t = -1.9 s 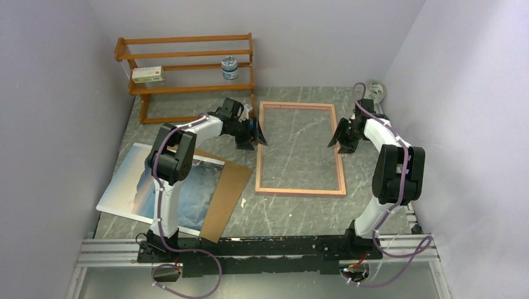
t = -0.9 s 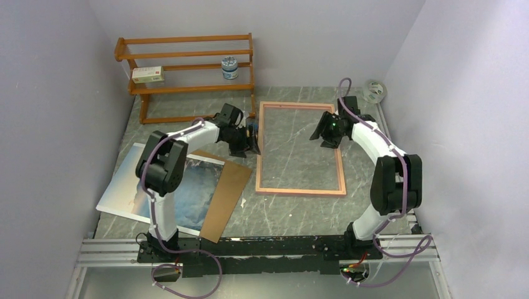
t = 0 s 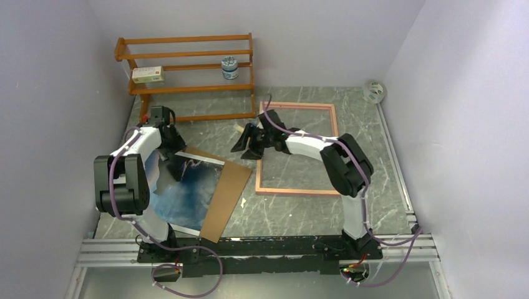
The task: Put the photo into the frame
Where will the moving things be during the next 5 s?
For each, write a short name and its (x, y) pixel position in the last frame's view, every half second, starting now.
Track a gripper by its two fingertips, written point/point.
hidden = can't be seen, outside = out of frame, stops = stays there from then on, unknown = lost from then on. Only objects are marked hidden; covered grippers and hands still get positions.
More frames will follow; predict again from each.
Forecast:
seascape photo print: (164, 187) (164, 187) (164, 187) (163, 186) (164, 186) (164, 185) (174, 183) (186, 159) (194, 171) (192, 175) (197, 164)
robot's left gripper: (173, 158)/(184, 151) (177, 166)/(183, 161) (183, 168)/(188, 164) (186, 168)/(191, 164) (186, 168)/(191, 164) (186, 168)/(191, 164) (178, 164)/(188, 154) (168, 147)/(181, 130) (164, 139)/(175, 119) (167, 147)/(179, 127) (171, 147)/(180, 127)
robot's right gripper: (232, 151)/(241, 157) (222, 157)/(232, 164) (215, 161)/(225, 168) (208, 159)/(217, 167) (202, 159)/(213, 169) (203, 168)/(211, 174) (213, 167)/(213, 167) (215, 140)/(215, 140) (222, 149)/(222, 149) (220, 151)/(220, 150) (218, 141)/(218, 141)

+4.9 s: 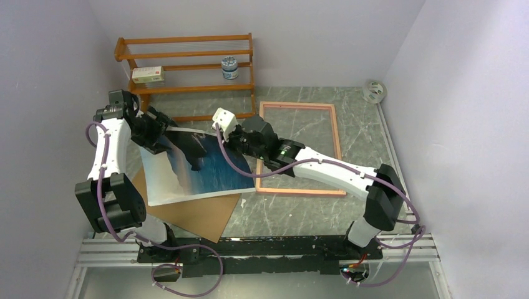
seascape photo print: (197, 164) (199, 164) (192, 163) (173, 128) (192, 114) (247, 104) (294, 118) (290, 143) (293, 143) (298, 144) (304, 145)
robot's left gripper: (171, 147)/(180, 128) (176, 139)/(179, 131) (175, 130)/(175, 130) (164, 113)/(164, 113) (184, 106)/(184, 106) (242, 95)/(242, 95) (280, 96)/(280, 96) (271, 127)/(271, 127) (274, 123)/(274, 123) (278, 127)/(278, 127) (283, 129)/(285, 128)
robot's right gripper: (219, 141)/(219, 141) (218, 142)/(218, 142) (213, 153)/(226, 132) (231, 124)/(246, 106) (278, 91)/(296, 95) (326, 102)/(342, 115) (352, 119)/(366, 135) (354, 122)/(369, 139) (351, 123)/(365, 139) stops

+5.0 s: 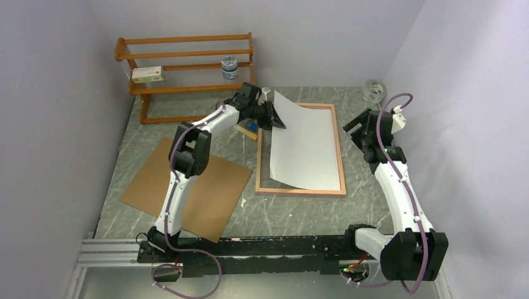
brown backing board: (188, 187) (188, 187) (188, 187) (188, 187) (188, 187) (188, 187) (188, 187) (189, 187) (191, 186) (194, 183) (203, 179)
robot's left gripper: (283, 129)/(285, 127) (268, 139)/(282, 131) (260, 134)/(276, 127) (245, 147)/(262, 141) (190, 157)/(209, 146) (147, 190)/(162, 171) (137, 206)/(148, 186) (150, 214)/(158, 192) (154, 212)/(161, 192) (155, 212)/(162, 192) (163, 211)/(170, 192)
robot's right gripper: (349, 125)/(362, 141) (348, 126)/(362, 142) (347, 129)/(361, 144) (335, 132)/(347, 144) (282, 134)/(296, 138) (219, 144)/(235, 141) (216, 155)/(232, 151) (215, 155)/(230, 151) (210, 159)/(222, 156) (210, 153)/(219, 152) (213, 149)/(222, 148)

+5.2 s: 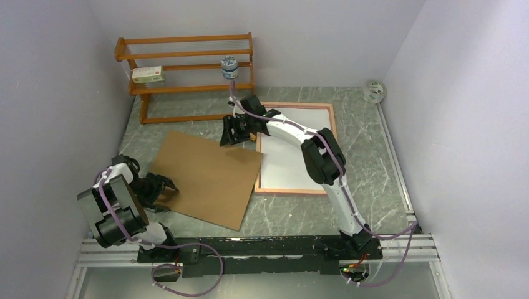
brown backing board: (206, 178) (227, 179) (228, 179) (229, 178) (230, 177) (233, 175) (232, 169) (230, 166) (229, 155) (227, 139) (214, 133)
robot's left gripper: (171, 209)/(178, 191) (189, 205)/(195, 187) (188, 204)/(194, 185) (188, 200)/(193, 181) (188, 200)/(193, 181) (189, 193)/(193, 174) (188, 185)/(192, 167) (186, 184)/(191, 166) (169, 178)/(179, 159) (162, 146)/(172, 129) (169, 123)/(178, 105)
robot's right gripper: (219, 146)/(229, 145) (232, 149)/(243, 149) (265, 128)/(282, 131) (270, 155)/(286, 159) (266, 154)/(276, 158) (258, 162)/(262, 164) (251, 157)/(257, 159) (251, 150)/(253, 151) (254, 140)/(254, 140) (252, 132)/(252, 132) (233, 127)/(233, 126)

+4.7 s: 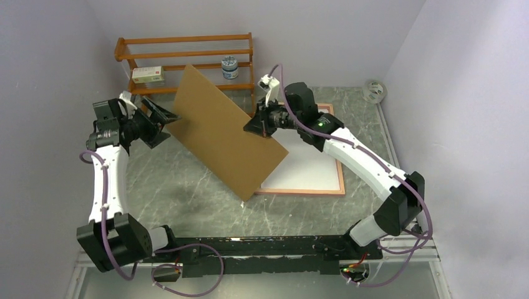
brown backing board: (223, 134) (208, 132) (199, 147) (189, 151) (178, 151) (172, 150) (175, 141) (199, 126) (223, 115) (232, 107) (240, 98)
robot's left gripper: (169, 134)/(179, 117) (170, 121)/(179, 104) (168, 136)/(176, 114) (168, 149)/(172, 137) (171, 152)/(171, 152) (162, 149)/(162, 149) (162, 145)/(162, 145) (180, 138)/(180, 138) (187, 108)/(187, 108) (200, 88)/(200, 88) (203, 82)/(203, 82)
robot's right gripper: (244, 128)/(244, 128) (223, 129)/(223, 129) (197, 145)/(197, 145) (191, 152)/(191, 151) (186, 168)/(189, 157) (187, 170)/(195, 141) (236, 110)/(252, 101) (259, 91)/(271, 91) (263, 102)/(270, 103) (269, 98)/(271, 99) (275, 92)/(276, 93)

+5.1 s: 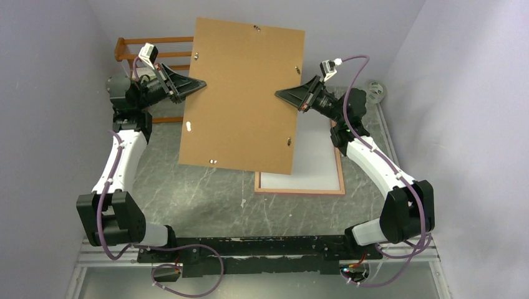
brown backing board: (242, 97) (261, 103) (288, 111) (304, 120) (305, 129) (305, 137) (299, 138) (298, 140) (298, 142) (298, 145) (298, 147)
robot's left gripper: (204, 82)/(204, 82) (204, 91)/(205, 81) (203, 100)/(209, 91) (230, 125)/(242, 119) (242, 146)/(256, 141) (248, 153)/(255, 150) (250, 156)/(255, 155) stops
robot's right gripper: (276, 92)/(276, 92) (289, 89)/(289, 89) (316, 91)/(316, 91) (330, 113)/(330, 113) (328, 124)/(329, 124) (323, 123)/(323, 123) (316, 123)/(316, 124) (314, 123)/(316, 127) (311, 124)/(323, 134) (323, 131)/(342, 140) (323, 149)/(340, 160)

